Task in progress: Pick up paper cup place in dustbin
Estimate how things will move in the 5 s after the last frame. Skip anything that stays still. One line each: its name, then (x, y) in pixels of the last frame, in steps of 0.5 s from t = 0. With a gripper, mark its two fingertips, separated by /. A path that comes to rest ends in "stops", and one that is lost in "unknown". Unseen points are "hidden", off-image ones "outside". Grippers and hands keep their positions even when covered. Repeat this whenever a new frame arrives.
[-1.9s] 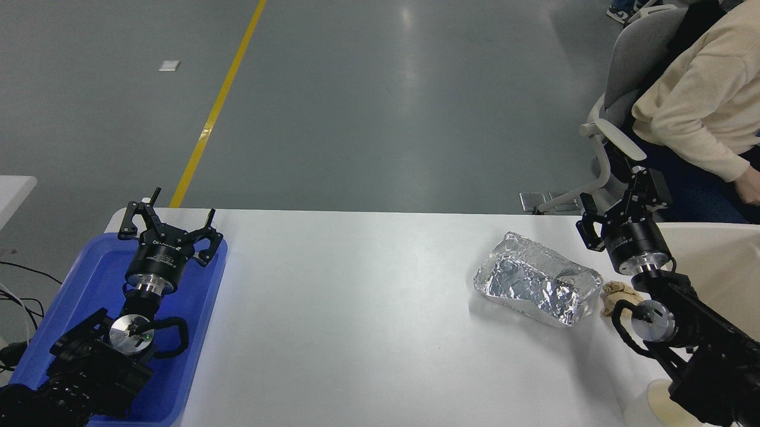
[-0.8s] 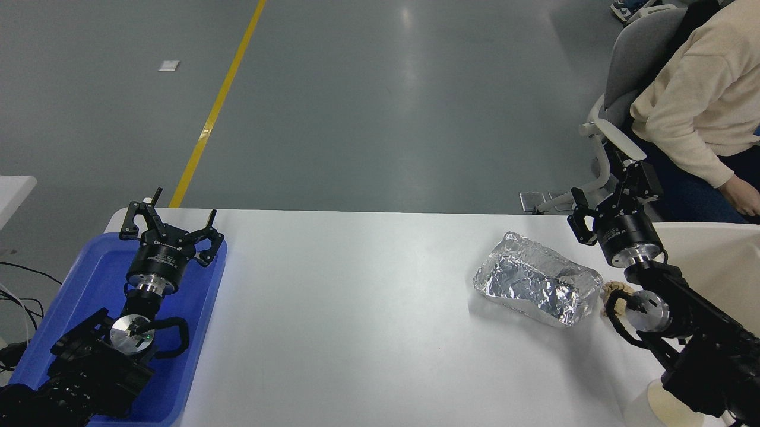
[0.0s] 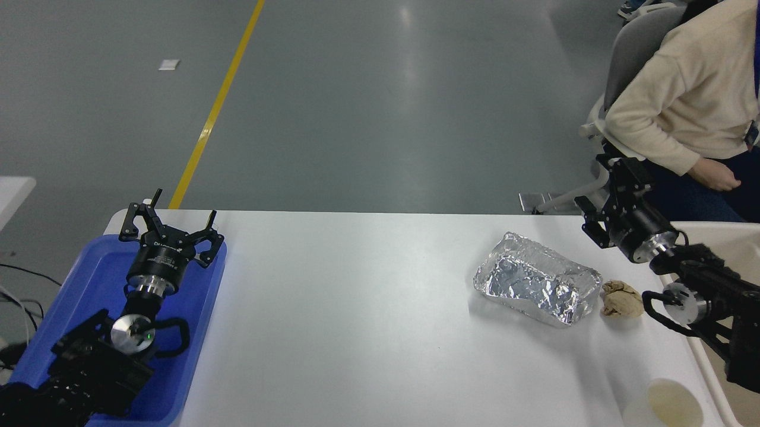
white paper cup: (664, 408) (664, 408) (664, 408) (664, 408) (664, 408) (664, 408) (664, 408) (664, 408) (664, 408) (660, 407) (654, 394)
robot's right gripper: (592, 156)/(575, 196) (587, 190)/(613, 219) (615, 239)/(665, 256) (649, 243)/(713, 241) (694, 240)/outside (742, 302)/outside (709, 358)/outside (685, 388)/(743, 393) (670, 409)/(706, 413) (683, 417)/(683, 417) (678, 407)/(678, 407)

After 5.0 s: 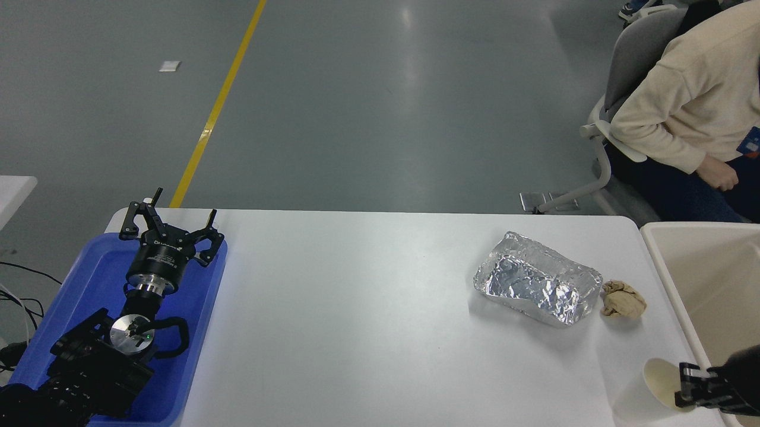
white paper cup: (653, 393) (676, 332) (684, 251) (691, 213) (733, 233) hidden hidden hidden hidden hidden hidden
robot's right gripper: (680, 407)/(680, 407) (712, 352)/(712, 352) (724, 247)/(724, 247) (724, 216)/(724, 216) outside outside outside outside outside outside outside

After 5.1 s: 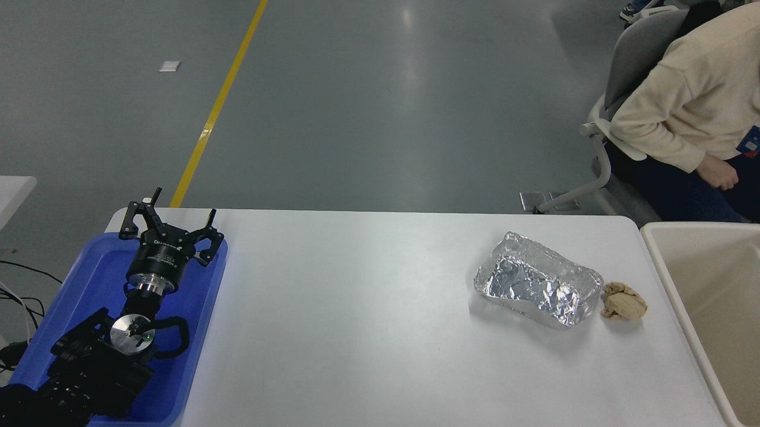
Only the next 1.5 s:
robot's right gripper: outside (691, 286)/(748, 305) (646, 266)/(712, 270) (604, 198)/(674, 187)

